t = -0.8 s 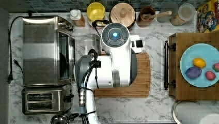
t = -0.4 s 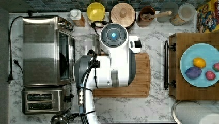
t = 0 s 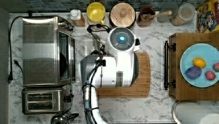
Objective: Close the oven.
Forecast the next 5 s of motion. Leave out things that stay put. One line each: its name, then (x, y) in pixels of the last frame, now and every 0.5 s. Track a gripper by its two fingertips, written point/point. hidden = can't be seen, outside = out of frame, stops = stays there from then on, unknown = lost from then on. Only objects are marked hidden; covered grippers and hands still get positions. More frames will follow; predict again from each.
gripper: (114, 57)/(111, 56) (114, 62)/(111, 61) (121, 62)/(119, 61) (115, 61)/(113, 61) (109, 56)/(107, 56) (109, 58)/(107, 58) (109, 60)/(107, 60) (102, 60)/(100, 60) stops

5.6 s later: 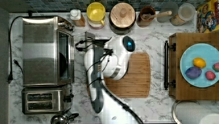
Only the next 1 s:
glass toaster oven door: (84, 59) (80, 59) (77, 59)
gripper: (93, 59)/(91, 59) (88, 56)/(86, 57) (78, 59)/(75, 59)

